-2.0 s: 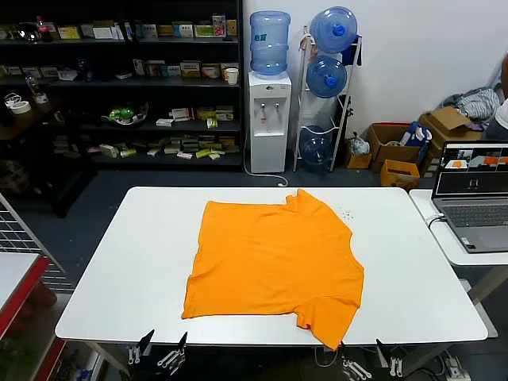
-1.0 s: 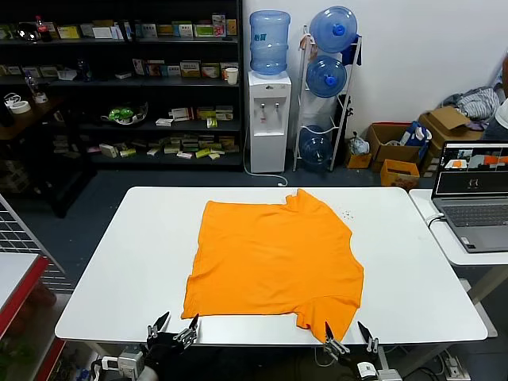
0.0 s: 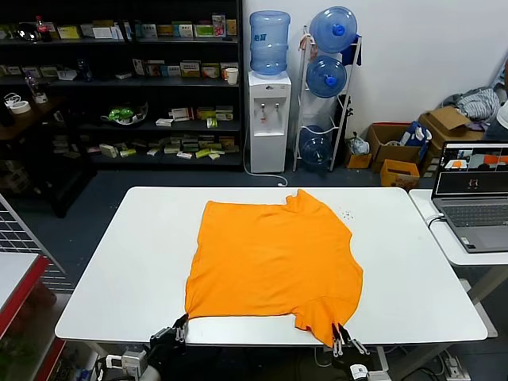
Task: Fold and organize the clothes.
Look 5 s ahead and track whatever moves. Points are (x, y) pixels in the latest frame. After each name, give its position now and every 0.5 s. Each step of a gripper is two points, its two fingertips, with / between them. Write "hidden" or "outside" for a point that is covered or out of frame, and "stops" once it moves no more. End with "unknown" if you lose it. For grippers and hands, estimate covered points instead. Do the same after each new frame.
orange T-shirt: (275, 263) (274, 272) (276, 261) (275, 252) (275, 251) (275, 251) (275, 251) (275, 251) (275, 251) (274, 259) (274, 279)
robot's left gripper: (185, 317)/(187, 317) (176, 322)/(178, 322) (179, 301)/(181, 301) (189, 260)/(190, 260) (185, 255)/(194, 257) (177, 274)/(203, 279) (177, 280)/(204, 284) (178, 282)/(201, 285) (188, 283)/(194, 284) (183, 288)/(184, 288) (178, 322)/(180, 322)
robot's right gripper: (341, 328)/(338, 328) (354, 334)/(351, 334) (357, 296)/(354, 296) (346, 259)/(344, 259) (345, 259)/(330, 259) (369, 285)/(339, 287) (372, 290)/(343, 290) (368, 289)/(344, 289) (360, 291)/(354, 291) (365, 301)/(362, 301) (376, 333)/(373, 333)

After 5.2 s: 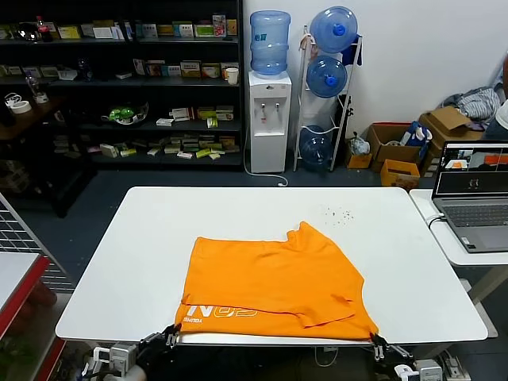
orange T-shirt: (274, 287) (274, 287) (274, 287) (274, 287) (274, 287) (274, 287) (273, 285) (273, 291) (273, 299) (274, 304) (274, 304)
robot's left gripper: (177, 326)/(180, 327) (159, 274)/(180, 276) (167, 238)/(193, 240) (180, 239)/(204, 240) (189, 241)/(210, 242) (198, 244)/(204, 244) (197, 238)/(199, 238) (194, 244)/(195, 244) (197, 260)/(198, 261) (199, 269)/(201, 270) (195, 276)/(198, 276)
robot's right gripper: (380, 332)/(373, 332) (378, 262)/(353, 263) (346, 227)/(320, 226) (330, 229)/(306, 228) (323, 234)/(304, 234) (314, 236)/(308, 236) (314, 232)/(313, 232) (327, 243)/(325, 243) (340, 265)/(338, 265) (345, 279)/(343, 279) (348, 287)/(344, 287)

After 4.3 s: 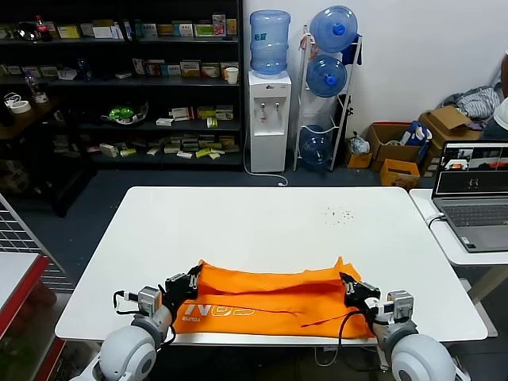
orange T-shirt: (274, 303) (274, 304) (274, 305) (274, 305) (274, 305) (274, 304) (274, 303) (256, 299) (175, 290) (153, 287) (178, 288)
robot's left gripper: (200, 268)/(202, 268) (197, 273)/(198, 273) (187, 278)/(199, 280) (174, 285)/(202, 289) (173, 293)/(202, 295) (182, 298)/(199, 299) (192, 297)/(194, 297) (175, 284)/(177, 284) (101, 273)/(103, 273) (78, 265)/(81, 265) (153, 270)/(156, 270)
robot's right gripper: (345, 275)/(343, 276) (346, 285)/(344, 285) (352, 286)/(339, 287) (368, 287)/(337, 290) (371, 288)/(339, 291) (371, 290)/(339, 292) (372, 289)/(340, 291) (370, 285)/(339, 286) (366, 281)/(335, 283) (364, 284)/(333, 285) (365, 290)/(334, 291)

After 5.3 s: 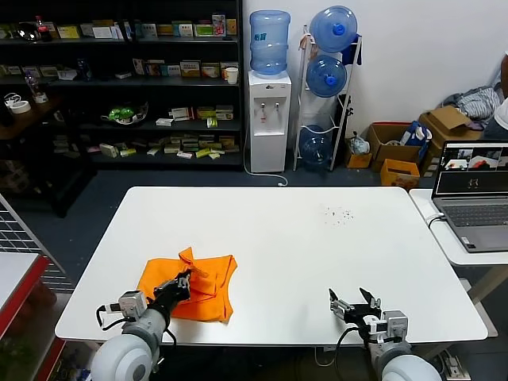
orange T-shirt: (187, 288) (188, 288) (187, 289) (187, 289) (187, 289) (187, 289) (187, 289) (189, 286) (186, 281) (160, 268) (118, 261)
robot's left gripper: (184, 273)/(186, 272) (203, 269)/(206, 269) (195, 273)/(214, 271) (148, 272)/(176, 272) (128, 279)/(154, 281) (131, 281)/(156, 283) (141, 284)/(153, 285) (150, 283)/(152, 284) (156, 263)/(158, 263) (136, 246)/(138, 246) (90, 238)/(92, 239)

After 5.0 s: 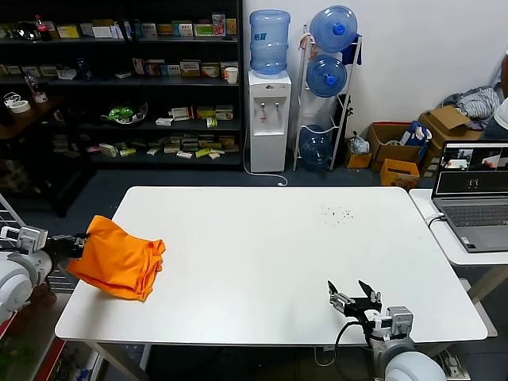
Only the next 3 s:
orange T-shirt: (118, 261) (136, 264) (194, 266) (232, 268) (241, 270) (250, 272) (256, 273)
robot's left gripper: (90, 238)/(92, 239) (117, 239)/(119, 240) (226, 252)/(228, 252) (267, 256)/(268, 256) (283, 257)/(287, 257) (234, 242)/(254, 241) (156, 247)/(185, 249)
robot's right gripper: (362, 285)/(332, 284) (365, 282)/(334, 282) (371, 286)/(340, 284) (372, 287)/(340, 285) (370, 285)/(339, 283) (367, 269)/(336, 271) (383, 268)/(351, 271)

